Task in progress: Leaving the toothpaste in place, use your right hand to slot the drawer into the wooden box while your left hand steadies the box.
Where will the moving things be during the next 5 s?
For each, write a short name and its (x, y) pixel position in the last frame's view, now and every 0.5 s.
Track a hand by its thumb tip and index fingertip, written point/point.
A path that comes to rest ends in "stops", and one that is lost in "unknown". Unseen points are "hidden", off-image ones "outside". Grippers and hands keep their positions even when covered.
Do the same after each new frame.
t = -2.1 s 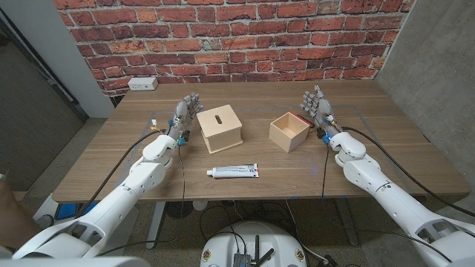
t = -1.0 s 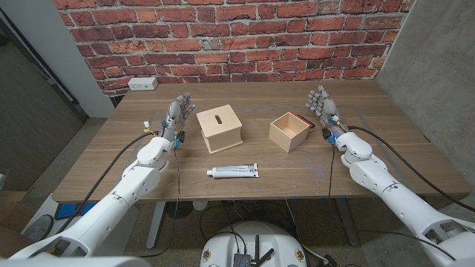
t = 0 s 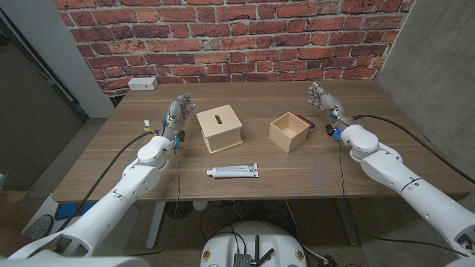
right robot hand: (314, 83)/(310, 88) (307, 84)/(309, 90) (300, 90)/(308, 90) (296, 97)/(306, 91) (294, 103)/(305, 93) (293, 106)/(305, 94) (292, 110)/(306, 96) (289, 114)/(304, 98) (287, 118)/(303, 102) (288, 121)/(302, 105) (289, 123)/(301, 107)

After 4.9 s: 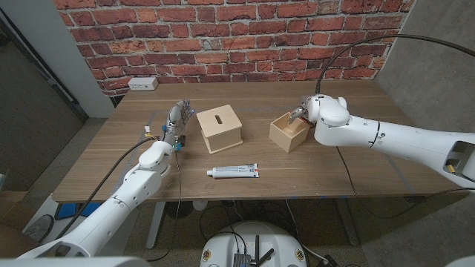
right robot hand: (289, 122)/(301, 107) (292, 123)/(301, 109) (293, 122)/(301, 111) (294, 122)/(301, 113) (296, 122)/(301, 115) (297, 121)/(301, 116) (297, 120)/(301, 116) (298, 119)/(301, 115) stops

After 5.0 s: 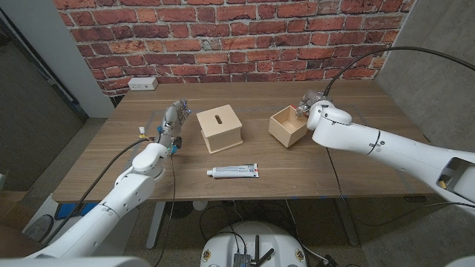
open wooden drawer: (289, 125) (288, 123) (287, 121) (287, 118) (286, 116) (285, 113) (283, 110) (281, 105) (278, 112) (276, 113) (274, 113)
left robot hand: (183, 101)/(186, 100) (184, 100)/(186, 98) (185, 98)/(186, 95) (189, 97)/(189, 94) (194, 101)/(195, 96) (200, 108)/(200, 100) (206, 115)/(204, 106) (208, 122)/(208, 110) (211, 126)/(212, 113) (213, 131)/(215, 117) (212, 136)/(215, 121)
right robot hand: (297, 116)/(301, 112) (296, 114)/(300, 110) (296, 112)/(300, 108) (295, 109)/(299, 106) (294, 107)/(299, 103) (293, 103)/(298, 100) (292, 100)/(297, 96) (290, 97)/(294, 93) (288, 104)/(292, 100) (285, 105)/(290, 102) (284, 105)/(288, 101)

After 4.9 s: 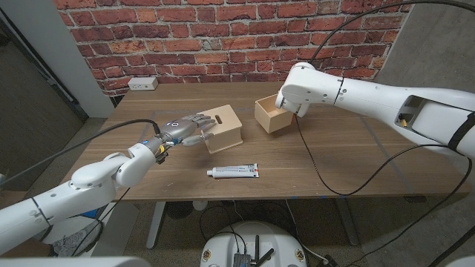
open wooden drawer: (274, 113) (272, 113) (270, 114) (267, 114) (264, 115) (260, 116) (257, 116) (254, 117) (253, 118) stops
right robot hand: (284, 105)/(289, 102) (283, 105)/(287, 101) (280, 105)/(285, 102) (277, 106)/(282, 103) (274, 107)/(279, 104) (270, 108)/(275, 105) (266, 108)/(271, 105) (264, 109)/(269, 106) (263, 110)/(268, 107) stops

